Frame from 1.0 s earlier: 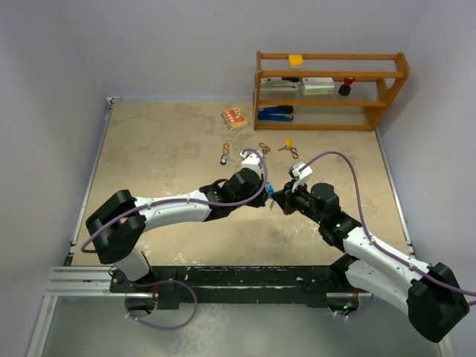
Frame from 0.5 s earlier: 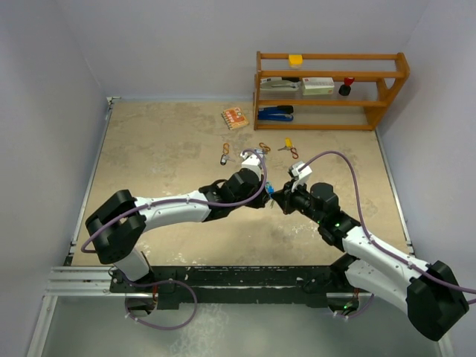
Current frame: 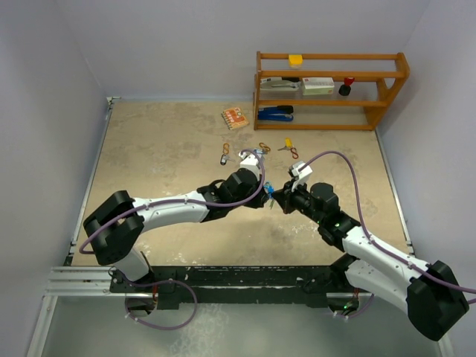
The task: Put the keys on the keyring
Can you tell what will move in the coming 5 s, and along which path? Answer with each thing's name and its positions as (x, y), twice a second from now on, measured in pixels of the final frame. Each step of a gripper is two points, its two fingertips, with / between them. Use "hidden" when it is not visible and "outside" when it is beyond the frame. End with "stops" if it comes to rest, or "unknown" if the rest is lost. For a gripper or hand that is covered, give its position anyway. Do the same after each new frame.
key with green tag and clip: (272, 202) (272, 201) (272, 201) (271, 200) (273, 200) (276, 201) (277, 201) (278, 200) (288, 185) (301, 183) (303, 183)
robot's left gripper: (267, 197)/(268, 197) (268, 196)/(269, 196) (269, 198)/(270, 198) (268, 198)/(269, 198) (269, 199)/(270, 199) (266, 197)/(276, 199) (256, 195)/(268, 197) (243, 190)/(255, 190) (211, 189)/(226, 185) (190, 190)/(208, 183) (188, 188)/(207, 182)
robot's right gripper: (271, 193)/(271, 193) (271, 193)/(271, 193) (272, 192)/(272, 192) (273, 191)/(273, 191) (273, 191)/(273, 191) (273, 193)/(273, 193) (275, 192)/(275, 192) (276, 191)/(276, 191) (288, 176)/(288, 176) (307, 173)/(307, 173) (305, 175)/(305, 175)

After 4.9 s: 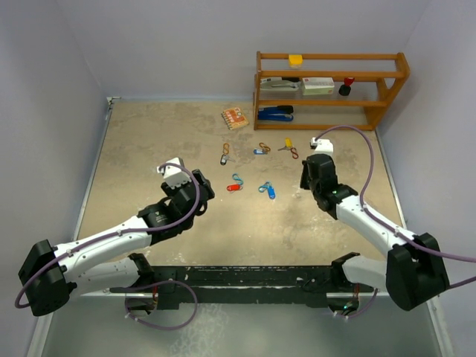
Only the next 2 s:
robot's left gripper: (189, 188)/(207, 181) (189, 188)/(208, 181) (181, 179)/(200, 170) (151, 183)/(167, 169) (143, 189)/(158, 174)
robot's right gripper: (305, 174)/(305, 174) (296, 170)/(312, 171) (318, 152)/(342, 165) (350, 167)/(365, 191) (366, 187)/(372, 215)

